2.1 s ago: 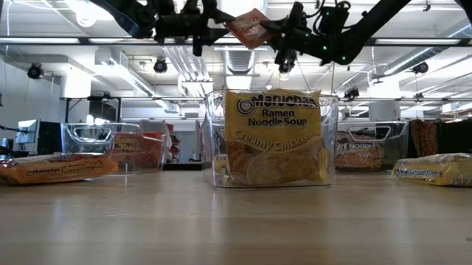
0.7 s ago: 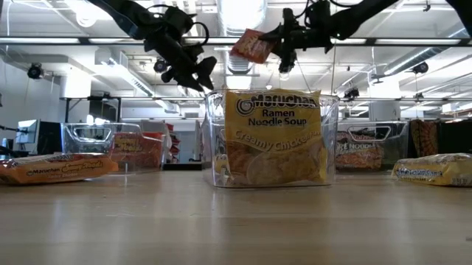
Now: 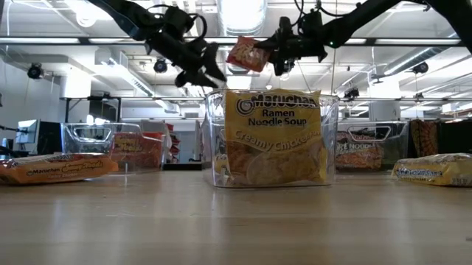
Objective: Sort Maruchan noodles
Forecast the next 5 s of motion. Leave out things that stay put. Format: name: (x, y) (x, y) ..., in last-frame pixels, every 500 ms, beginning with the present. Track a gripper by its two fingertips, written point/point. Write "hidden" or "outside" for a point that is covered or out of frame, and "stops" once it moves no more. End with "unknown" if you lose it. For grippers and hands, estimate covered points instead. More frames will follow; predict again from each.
red-orange noodle packet: (249, 54) (255, 64) (255, 60) (251, 55) (246, 45) (245, 40) (243, 42) (242, 42) (234, 54) (213, 77) (182, 91)
robot's left gripper: (217, 88)/(224, 82) (222, 62)/(228, 56) (229, 45)/(232, 38) (231, 46)/(235, 38) (235, 52)/(239, 43) (238, 51)/(241, 41) (239, 48)/(240, 43) (239, 47)/(241, 42) (231, 60)/(232, 54) (208, 83)/(209, 77) (174, 96)/(176, 92)
robot's right gripper: (255, 49)/(255, 55) (259, 58)/(258, 63) (261, 54)/(259, 58) (256, 49)/(254, 53) (254, 40)/(251, 44) (251, 35)/(248, 39) (250, 36)/(247, 40) (256, 33)/(252, 42) (270, 36)/(267, 47) (274, 50)/(272, 61) (274, 51)/(272, 62)

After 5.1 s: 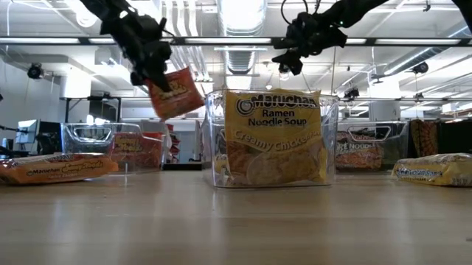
red-orange noodle packet: (175, 93) (132, 99) (129, 118) (131, 129) (129, 141) (126, 147) (124, 150) stops
robot's left gripper: (167, 95)/(169, 91) (126, 97)/(128, 96) (121, 112)/(122, 111) (124, 123)/(123, 123) (123, 135)/(122, 135) (124, 138)/(123, 140) (125, 135)/(125, 138) (131, 115)/(134, 117) (150, 90)/(158, 83) (118, 85)/(131, 77) (55, 114)/(63, 112)
robot's right gripper: (274, 51)/(272, 62) (275, 72)/(277, 79) stops

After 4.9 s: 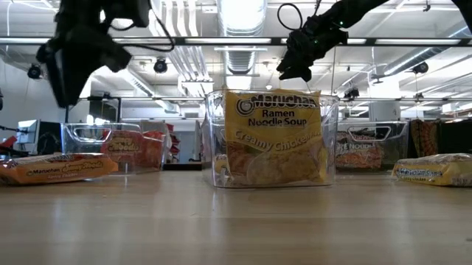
orange spicy chicken noodle packet: (53, 169) (53, 169) (94, 169) (105, 169) (105, 169) (112, 169) (119, 169) stops
robot's left gripper: (63, 105)/(72, 103) (50, 150)/(61, 147) (98, 161)/(110, 157) (96, 142)/(107, 137) (67, 158)/(88, 153) (75, 165)/(96, 158) (86, 170)/(105, 164) (87, 167)/(107, 159) (90, 165)/(110, 156) (89, 165)/(109, 156) (94, 164)/(114, 154)
robot's right gripper: (277, 73)/(279, 81) (277, 74)/(279, 81) (277, 74)/(279, 81) (277, 74)/(279, 81) (277, 74)/(279, 81) (277, 74)/(279, 81) (277, 73)/(279, 81) (274, 71)/(277, 80) (273, 72)/(278, 81) (274, 75)/(279, 83) (266, 52)/(270, 64)

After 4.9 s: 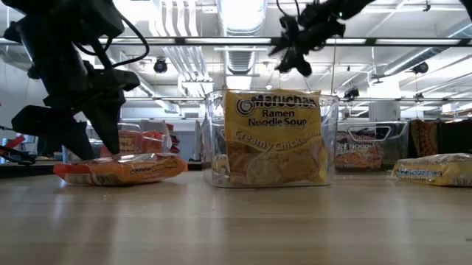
orange spicy chicken noodle packet: (121, 169) (121, 169) (121, 169) (121, 169) (121, 169) (121, 169) (96, 174) (80, 179) (80, 182) stops
robot's left gripper: (93, 164)/(113, 155) (100, 161)/(117, 152) (103, 160)/(119, 151) (101, 157)/(116, 145) (90, 151)/(100, 141) (91, 156)/(103, 147) (49, 183)/(58, 171) (57, 132)/(61, 104) (85, 149)/(93, 125) (94, 165)/(100, 143) (102, 163)/(111, 139)
robot's right gripper: (270, 62)/(275, 73) (245, 13)/(251, 28) outside/(219, 7) outside/(151, 18) (118, 60)/(141, 82) (125, 70)/(144, 86) (129, 74)/(148, 90) (126, 62)/(147, 90) (111, 86)/(144, 118) (112, 46)/(146, 89) outside/(176, 56)

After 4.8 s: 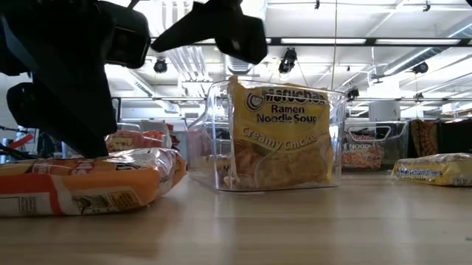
orange spicy chicken noodle packet: (75, 183) (81, 185) (81, 185) (80, 184) (103, 183) (103, 183) (102, 183) (98, 182) (91, 180) (89, 180) (90, 172)
clear plastic bin: (267, 137) (267, 137) (263, 139) (248, 143) stops
yellow creamy chicken ramen packet: (280, 135) (280, 135) (273, 138) (249, 142) stops
robot's left gripper: (98, 163)/(106, 140) (107, 160)/(116, 132) (106, 160)/(116, 131) (104, 163)/(114, 136) (139, 154)/(153, 127) (128, 113)/(142, 85) (71, 126)/(90, 101) (46, 122)/(69, 92) (52, 123)/(77, 95) (48, 126)/(73, 98) (42, 126)/(69, 99)
robot's right gripper: outside/(150, 51) (180, 22)/(216, 75) (231, 110)/(251, 125) (201, 109)/(221, 123) (182, 84)/(213, 109) (155, 92)/(192, 122) (147, 129)/(183, 159) (167, 171)/(201, 197) (128, 106)/(162, 144) (116, 109)/(150, 144) (106, 142)/(142, 175)

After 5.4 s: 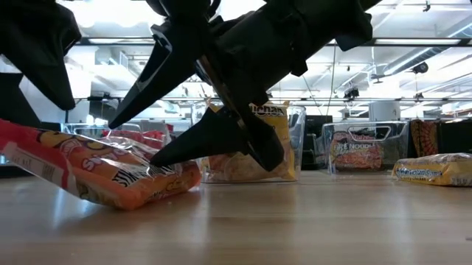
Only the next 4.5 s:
orange spicy chicken noodle packet: (95, 166) (109, 153) (108, 148) (110, 146) (113, 146) (114, 130) (132, 82) (151, 51) (137, 63) (122, 91)
robot's left gripper: (39, 134)/(67, 110) (59, 147)/(86, 124) (72, 142)/(99, 114) (100, 152)/(127, 126) (108, 145)/(121, 132) (101, 135)/(111, 122) (128, 78)/(135, 64) (144, 44)/(148, 33) (129, 61)/(132, 56) (113, 86)/(116, 86)
robot's right gripper: (118, 156)/(153, 184) (129, 171)/(163, 195) (138, 186)/(172, 207) (143, 189)/(177, 209) (143, 192)/(177, 212) (213, 155)/(236, 176) (252, 74)/(266, 98) (275, 69)/(286, 87) (258, 65)/(272, 78) (255, 72)/(269, 84)

